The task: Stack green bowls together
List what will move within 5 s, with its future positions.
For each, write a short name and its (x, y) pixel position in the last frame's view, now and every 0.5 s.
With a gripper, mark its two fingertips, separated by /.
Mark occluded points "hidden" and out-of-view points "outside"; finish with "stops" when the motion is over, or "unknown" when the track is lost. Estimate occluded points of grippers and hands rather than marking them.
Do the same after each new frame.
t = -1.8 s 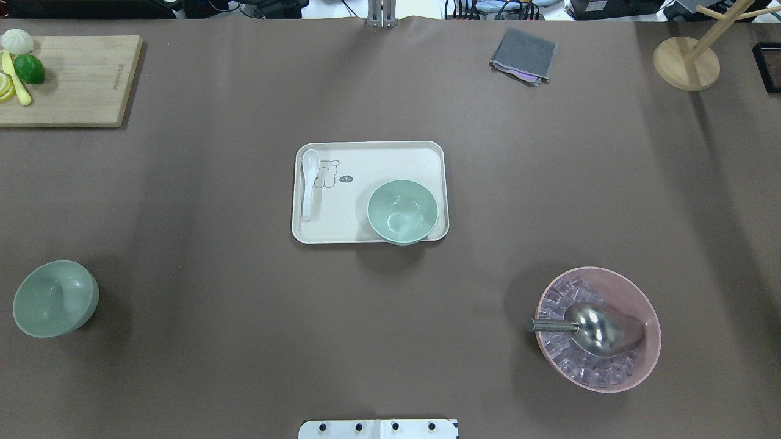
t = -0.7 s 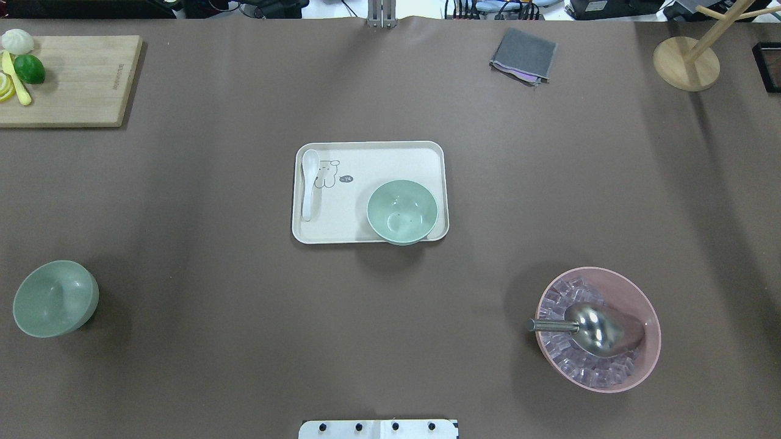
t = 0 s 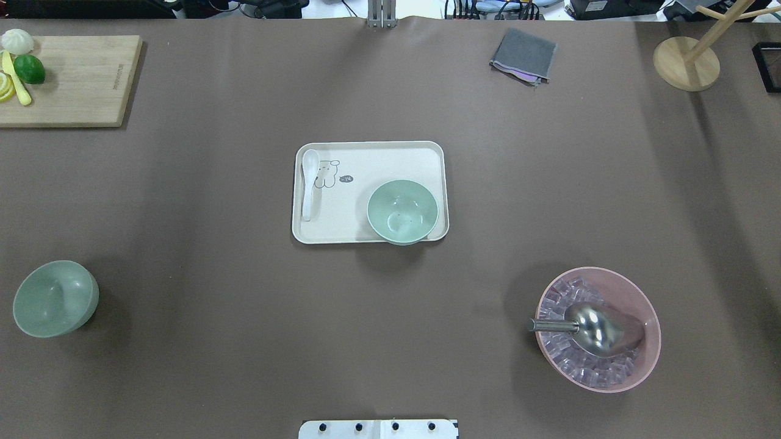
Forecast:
robot's left gripper: outside outside outside outside outside outside outside/(28, 241) (9, 257)/(48, 258) (15, 259)/(48, 259) (29, 267)/(51, 268) (33, 273)/(54, 274)

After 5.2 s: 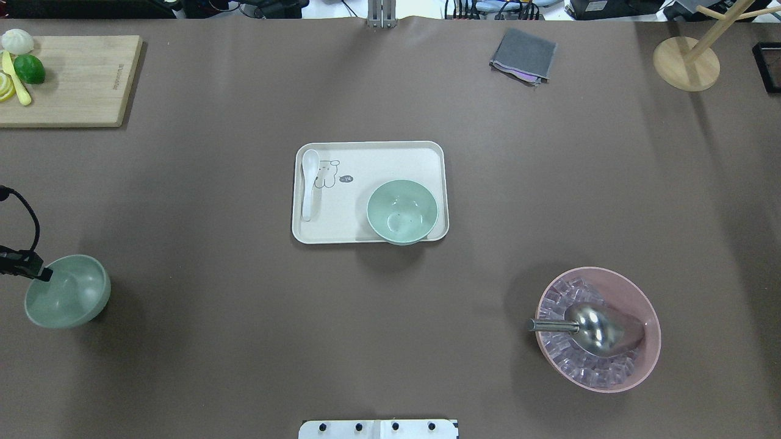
green bowl: (67, 291) (87, 270) (107, 248) (130, 226) (139, 218) (138, 218) (145, 213) (186, 196) (251, 171) (319, 157) (379, 170)
robot's left gripper: (38, 274)/(52, 275) (49, 284)/(50, 284) (77, 251)/(78, 250) (103, 230)/(104, 230) (109, 225)/(110, 225) (108, 225)/(109, 225) (108, 225)/(109, 224) (152, 192)/(153, 192) (212, 173)/(213, 172) (287, 165)/(289, 164) (353, 183)/(354, 182)

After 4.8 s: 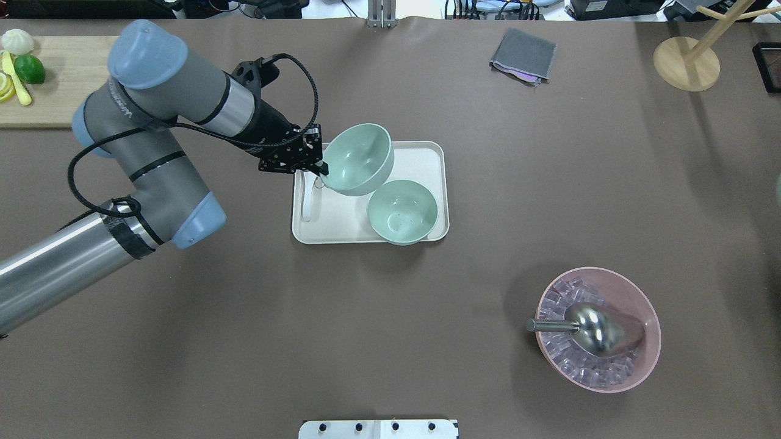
green bowl: (358, 160) (401, 180) (406, 198) (405, 207) stops
green bowl: hidden (780, 190) (780, 188) (779, 175) (743, 152) (646, 132) (548, 112) (470, 165) (432, 186) (407, 188) (404, 195)
robot's left gripper: (322, 170)/(324, 170) (370, 193)/(372, 193) (372, 202)/(373, 202) (365, 209)/(380, 202) (298, 163)/(336, 140) (206, 110)/(242, 81) (164, 104)/(198, 75) stops
robot's right gripper: outside outside outside outside outside (750, 101)/(751, 102) (591, 111)/(592, 112) (501, 177)/(503, 177) (461, 193)/(463, 194) (439, 188)/(441, 188) (437, 193)/(439, 193)

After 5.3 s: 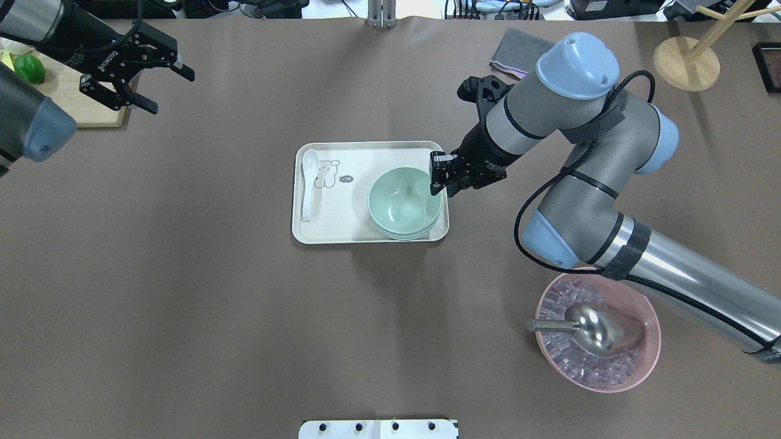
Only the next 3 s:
robot's left gripper: (159, 108)/(193, 79) (154, 101)/(188, 72) (67, 45)/(103, 21) outside outside outside outside
robot's right gripper: (434, 189)/(447, 190) (445, 146)/(487, 154) (546, 81)/(589, 89) (651, 96)/(698, 88) (751, 129)/outside outside outside

